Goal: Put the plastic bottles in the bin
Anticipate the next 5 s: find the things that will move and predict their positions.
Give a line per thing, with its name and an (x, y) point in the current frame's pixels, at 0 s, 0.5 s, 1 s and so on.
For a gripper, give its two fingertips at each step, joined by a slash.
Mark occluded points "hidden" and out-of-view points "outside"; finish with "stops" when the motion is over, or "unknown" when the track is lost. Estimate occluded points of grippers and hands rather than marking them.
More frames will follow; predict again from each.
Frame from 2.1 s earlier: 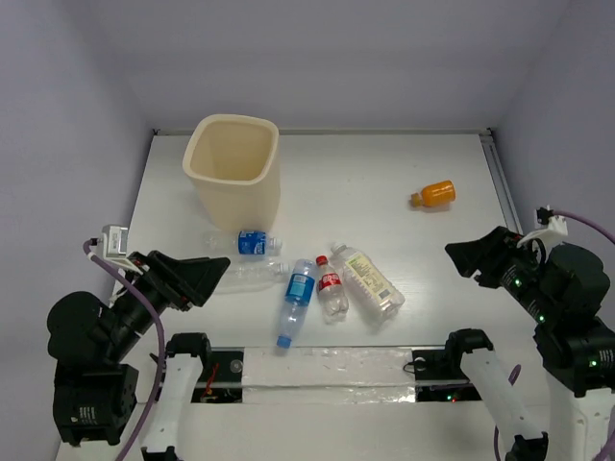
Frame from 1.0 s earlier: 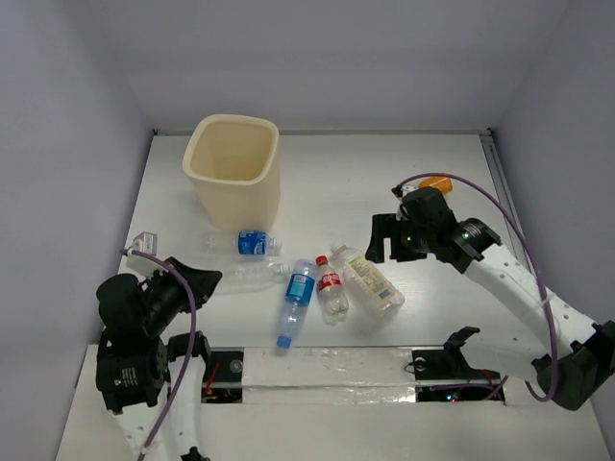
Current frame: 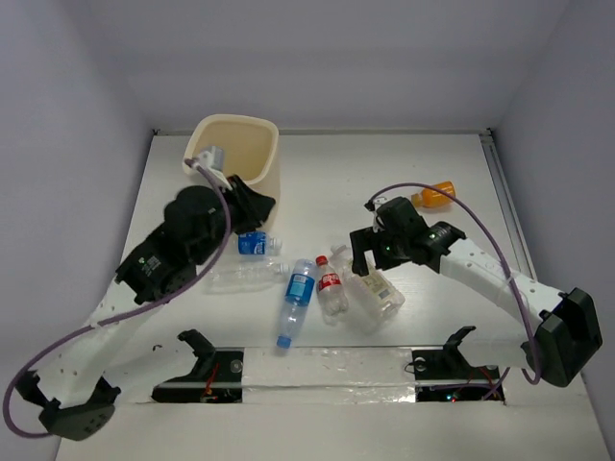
large clear bottle with pale yellow label: (369, 281) (369, 281) (380, 274) (308, 124) (247, 110) (225, 167) (244, 184) (251, 174) stops
water bottle with blue cap: (297, 301) (297, 301) (297, 301) (297, 301) (297, 301) (297, 301) (297, 301) (296, 301) (287, 279) (258, 198) (229, 117)
small orange bottle: (434, 196) (436, 206) (434, 217) (431, 225) (432, 227) (432, 222) hidden (436, 204) stops
robot's left gripper: (270, 199)/(272, 198) (289, 277)/(313, 277) (276, 303)/(300, 302) (277, 313)/(298, 311) (275, 314)/(297, 314) (271, 310)/(297, 310) (269, 293)/(296, 293) (283, 283)/(310, 285) (293, 285)/(306, 287) (293, 223)/(306, 221) (214, 105)/(228, 98)
robot's right gripper: (353, 269)/(382, 260) (348, 274)/(377, 265) (357, 268)/(383, 260) (311, 113)/(336, 114) (232, 92)/(252, 104) (226, 91)/(255, 103) (303, 130)/(304, 130) (372, 233)/(387, 236) (370, 268)/(394, 272) (336, 279)/(364, 278) (317, 278)/(346, 273)

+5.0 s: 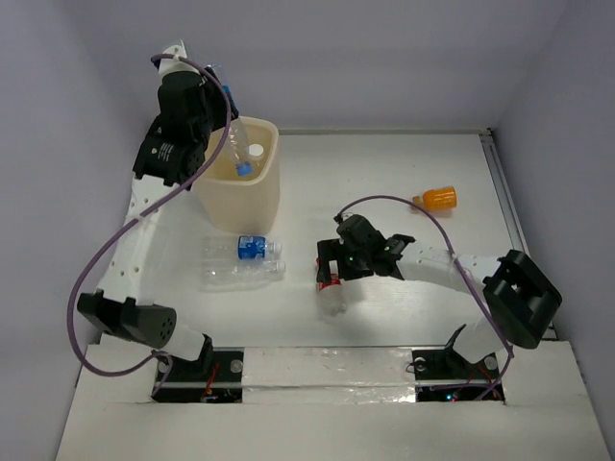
water bottle with blue cap: (230, 117) (226, 151) (226, 178) (233, 181) (235, 181) hidden hidden hidden hidden hidden hidden
cola bottle with red label: (330, 286) (332, 280) (317, 250) (254, 158) (220, 168) (239, 185) stops
small orange bottle: (435, 200) (435, 200) (435, 200) (435, 200) (435, 200) hidden (435, 201) (434, 203) (425, 199) (411, 188) (304, 120)
robot's left gripper: (214, 105)/(228, 98) (195, 107)/(216, 98) (193, 110)/(222, 98) (212, 177)/(216, 175) (226, 226)/(229, 224) (240, 233)/(244, 232) (250, 238)/(254, 237) (250, 240)/(255, 239) (249, 242)/(256, 240) (240, 246)/(254, 241) (233, 263)/(247, 252)
robot's right gripper: (317, 278)/(346, 273) (318, 279)/(341, 274) (318, 242)/(333, 238) (248, 105)/(263, 108) (220, 119)/(250, 126) (417, 148)/(418, 149) (454, 179)/(471, 205) (441, 189)/(458, 211) (440, 194)/(453, 210) (421, 174)/(434, 190) (313, 100)/(329, 115)

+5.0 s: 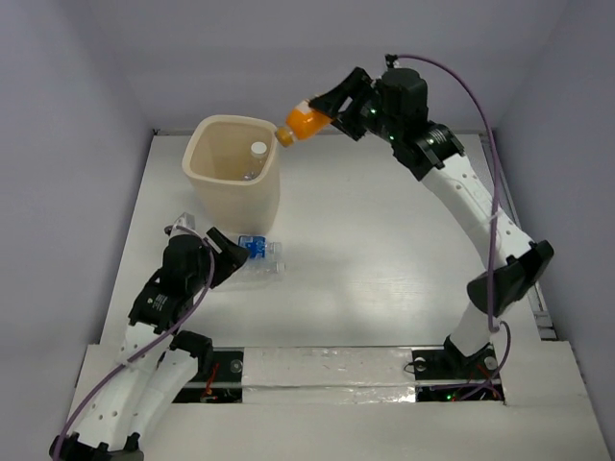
small orange bottle: (305, 120) (258, 131) (245, 162) (226, 169) stops
clear unlabelled bottle: (243, 273) (243, 273) (243, 273) (243, 273) (243, 274) (244, 275) (235, 241) (219, 163) (226, 133) (227, 149) (224, 155)
robot's left gripper: (233, 263)/(247, 252) (235, 290)/(251, 266) (236, 295)/(250, 267) (229, 296)/(239, 265) (225, 294)/(230, 263) (222, 289)/(227, 269) (214, 251)/(220, 231) (176, 136)/(188, 115) (190, 109)/(209, 93) (192, 122)/(223, 102) (180, 196)/(202, 177)
robot's right gripper: (313, 100)/(328, 115) (262, 115)/(281, 127) (250, 123)/(284, 131) (324, 162)/(340, 163) (331, 238)/(350, 231) (346, 253)/(363, 245) (323, 264)/(328, 261) (281, 253)/(301, 240) (267, 245)/(287, 226) (267, 254)/(286, 235) (267, 265)/(284, 247)

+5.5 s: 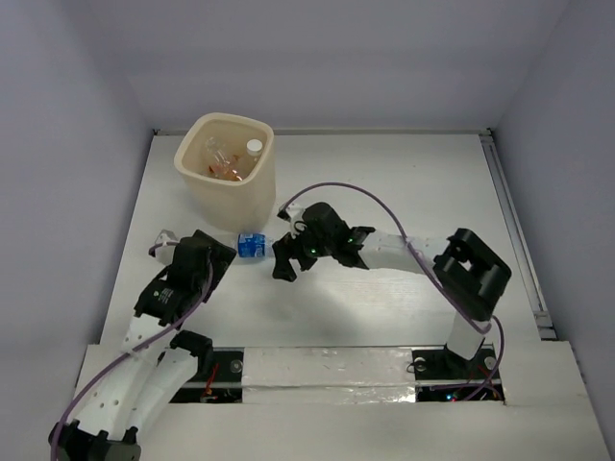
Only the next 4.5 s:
bottle with blue label and white cap: (241, 245) (241, 245) (240, 243) (243, 250) (249, 259) (273, 205) (208, 102) (205, 154) (206, 160) (207, 163)
robot's left gripper: (215, 277)/(232, 251) (231, 275)/(236, 245) (228, 267)/(230, 240) (222, 257)/(223, 239) (230, 257)/(235, 245) (260, 195)/(270, 187) (180, 88)/(193, 75) (168, 128)/(195, 110) (190, 119)/(227, 96) (149, 170)/(174, 153)
robot's right gripper: (274, 273)/(291, 256) (300, 277)/(317, 259) (317, 291)/(333, 272) (329, 301)/(343, 282) (334, 291)/(352, 276) (378, 238)/(399, 225) (397, 254)/(416, 242) (397, 256)/(416, 245) (384, 244)/(397, 237) (493, 191)/(512, 195)

